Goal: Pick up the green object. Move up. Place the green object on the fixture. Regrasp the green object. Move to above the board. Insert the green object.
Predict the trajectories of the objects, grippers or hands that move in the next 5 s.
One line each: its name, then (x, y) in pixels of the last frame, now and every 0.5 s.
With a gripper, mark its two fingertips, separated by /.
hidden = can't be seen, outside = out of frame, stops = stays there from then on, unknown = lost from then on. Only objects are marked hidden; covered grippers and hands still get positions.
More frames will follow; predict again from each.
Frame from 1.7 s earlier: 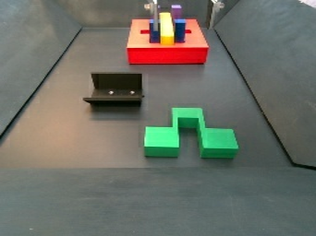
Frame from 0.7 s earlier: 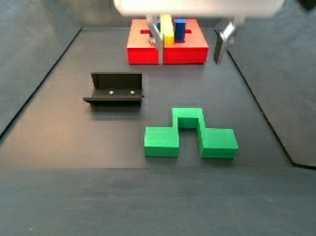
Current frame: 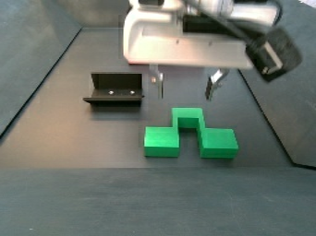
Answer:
green arch-shaped block: (191, 135) (191, 135) (191, 135) (191, 135) (189, 134) (186, 132) (185, 129) (188, 128) (174, 118) (159, 109) (141, 98)
gripper: (160, 95)/(204, 98) (161, 110)/(202, 113) (162, 116)/(201, 120) (162, 116)/(201, 120) (174, 117)/(192, 119) (171, 114)/(188, 115) (170, 112)/(187, 113) (173, 110)/(190, 111) (174, 94)/(193, 95) (150, 89)/(169, 93) (131, 70)/(153, 72)

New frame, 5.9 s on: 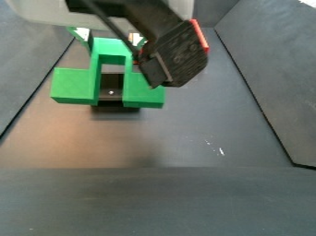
green arch-shaped block: (108, 78) (104, 74) (100, 69) (97, 65) (100, 70) (103, 74) (106, 77) (109, 80) stops
gripper: (101, 52)/(124, 55) (94, 40)/(115, 41) (95, 37)/(113, 37) (88, 45)/(105, 46) (91, 51)/(108, 52) (97, 56)/(114, 58) (88, 56)/(124, 59) (86, 52)/(123, 55) (89, 35)/(128, 36) (97, 32)/(131, 28) (103, 25)/(136, 20)

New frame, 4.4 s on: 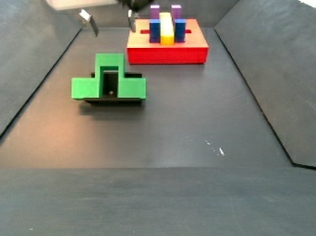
gripper: (95, 33)/(131, 30) (102, 26)/(135, 22) (104, 21)/(136, 18) (101, 11)/(134, 8) (97, 2)/(133, 1) (93, 6)/(129, 6) (83, 30)/(119, 30) (85, 52)/(120, 53) (86, 52)/(122, 53) (91, 60)/(126, 60) (93, 64)/(127, 64)

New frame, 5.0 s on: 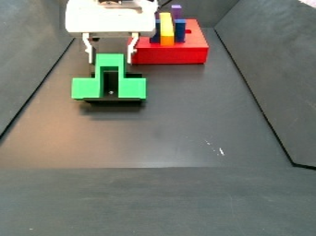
green arch-shaped block: (109, 80) (110, 80) (112, 80) (113, 80) (111, 75) (104, 47) (95, 1) hidden hidden hidden hidden
gripper: (93, 64)/(127, 64) (94, 68)/(128, 68) (105, 68)/(121, 68) (105, 68)/(121, 68) (106, 68)/(122, 68) (97, 32)/(115, 32) outside outside outside outside outside

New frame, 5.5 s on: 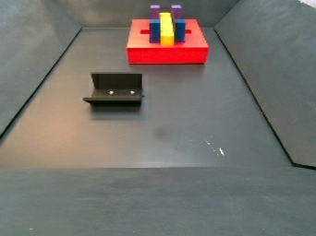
green arch-shaped block: hidden hidden (166, 1) (169, 3) (170, 3) (166, 4) (167, 5) (166, 9) (164, 10) (167, 12) (166, 16)
gripper: outside outside outside outside outside outside outside outside outside outside (158, 3)/(170, 3)

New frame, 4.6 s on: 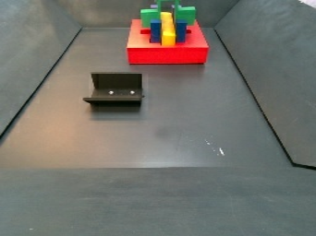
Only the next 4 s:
green arch-shaped block: (168, 12) (166, 17) (166, 17) (166, 18) stops
gripper: outside (158, 4)/(170, 3) (158, 4)/(171, 4) (158, 8)/(170, 7) stops

